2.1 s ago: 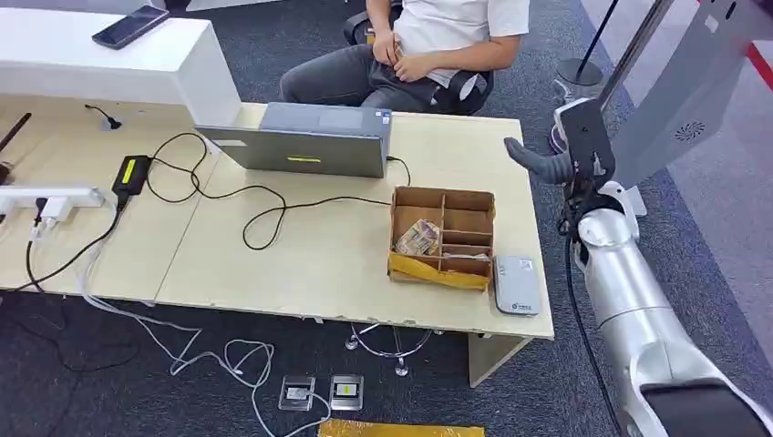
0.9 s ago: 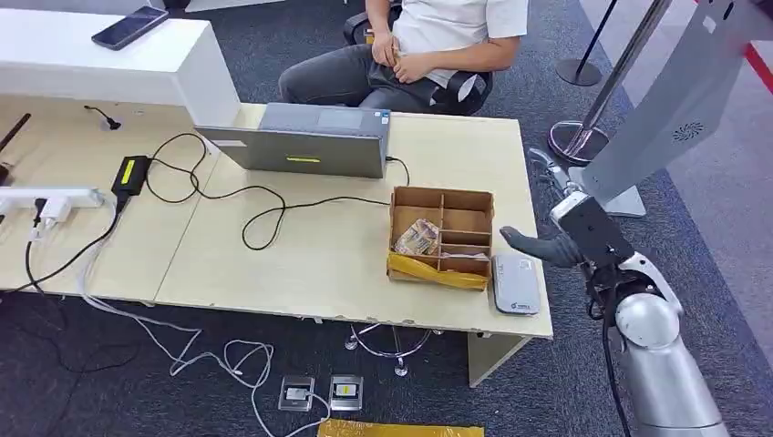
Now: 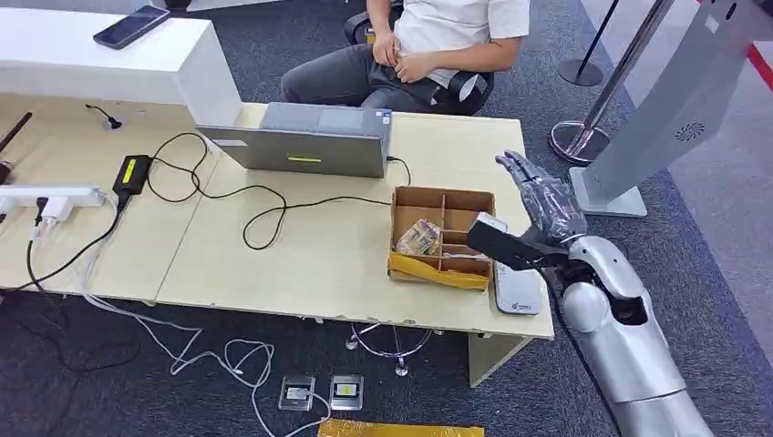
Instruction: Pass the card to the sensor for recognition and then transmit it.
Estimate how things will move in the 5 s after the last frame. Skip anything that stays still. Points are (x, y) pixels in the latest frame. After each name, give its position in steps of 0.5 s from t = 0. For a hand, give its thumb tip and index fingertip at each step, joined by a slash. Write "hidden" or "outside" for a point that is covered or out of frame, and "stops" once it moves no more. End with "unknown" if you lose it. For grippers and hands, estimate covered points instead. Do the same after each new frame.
right robot hand: (496, 235)/(498, 158) (477, 246)/(471, 170) (486, 243)/(487, 166) (494, 239)/(502, 161) (518, 237)/(530, 162) (552, 235)/(566, 167) (535, 256)/(537, 182) (501, 274)/(487, 200) (482, 281)/(466, 206) (470, 282)/(459, 208) (461, 279)/(455, 205)

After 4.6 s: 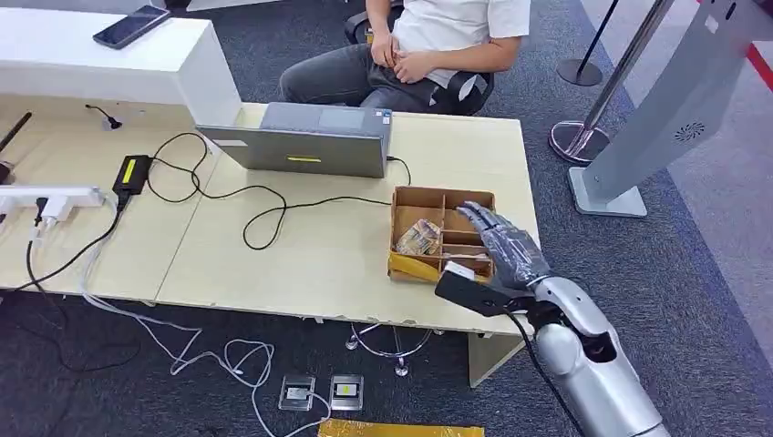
right robot hand: (467, 282)/(458, 209) (459, 278)/(455, 204) (453, 275)/(451, 202) (449, 274)/(445, 204) (446, 275)/(442, 207) (453, 276)/(450, 212) (464, 275)/(463, 219) (470, 269)/(471, 232) (470, 261)/(472, 240) (465, 260)/(467, 240) (465, 254)/(465, 235)

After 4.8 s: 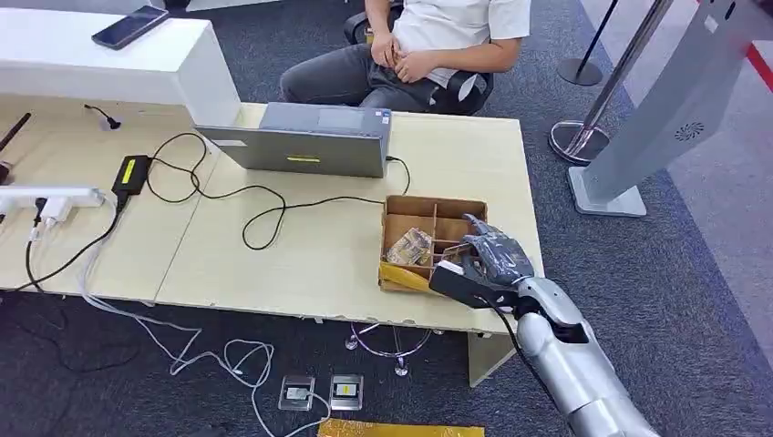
small card: (459, 251) (467, 239) (474, 227) (476, 225) (476, 225) (476, 225) (476, 225) hidden hidden hidden (480, 27)
right robot hand: (463, 260)/(464, 239) (469, 245)/(467, 229) (476, 230)/(470, 219) (477, 227)/(471, 217) (477, 227)/(471, 217) (477, 227)/(471, 217) (477, 227)/(471, 217) (482, 185)/(474, 175) (487, 130)/(479, 120) (492, 73)/(485, 61) (495, 32)/(488, 17)
human hand on the right: (400, 52)/(394, 68) (400, 53)/(394, 68) (400, 54)/(394, 68) (397, 54)/(390, 67) (395, 55)/(388, 67) (395, 57)/(388, 69) (395, 59)/(388, 70) (460, 139)/(458, 156) (472, 117)/(474, 133) (470, 71)/(476, 84) (463, 37)/(471, 47)

